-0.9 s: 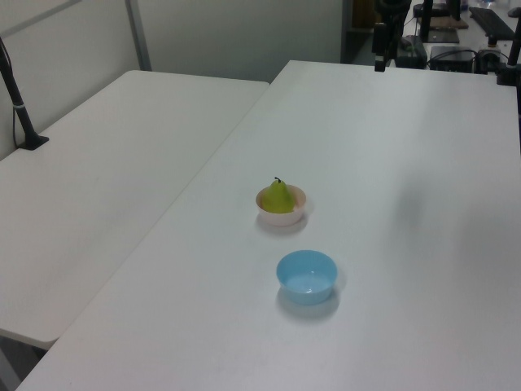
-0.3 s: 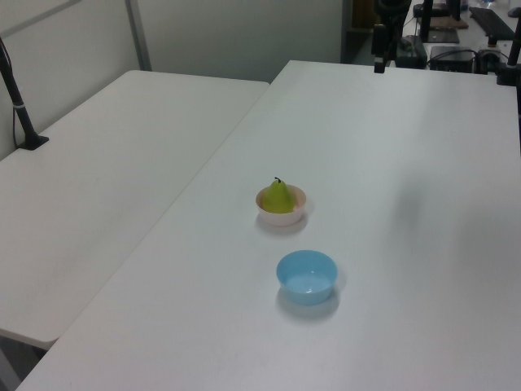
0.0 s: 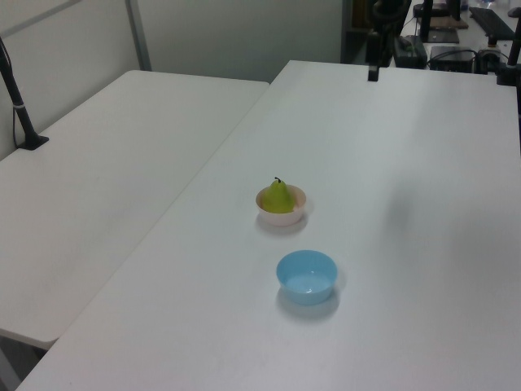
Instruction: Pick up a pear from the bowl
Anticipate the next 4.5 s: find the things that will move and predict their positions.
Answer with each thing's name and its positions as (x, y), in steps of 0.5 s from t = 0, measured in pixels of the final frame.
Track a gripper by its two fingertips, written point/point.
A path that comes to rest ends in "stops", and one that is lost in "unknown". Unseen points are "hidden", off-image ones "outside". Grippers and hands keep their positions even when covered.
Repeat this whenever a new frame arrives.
green pear: (278, 199) (278, 199) (278, 199) (278, 199) (276, 194) (271, 182) (274, 159) (298, 134) (320, 141) (326, 154)
gripper: (382, 68)/(372, 81) (321, 119)/(308, 136) (293, 167)/(281, 186) (287, 188)/(276, 209) (285, 194)/(277, 213) (282, 193)/(275, 209) (278, 158)/(270, 173) (307, 130)/(297, 143) (330, 134)/(321, 147) (333, 151)/(325, 167)

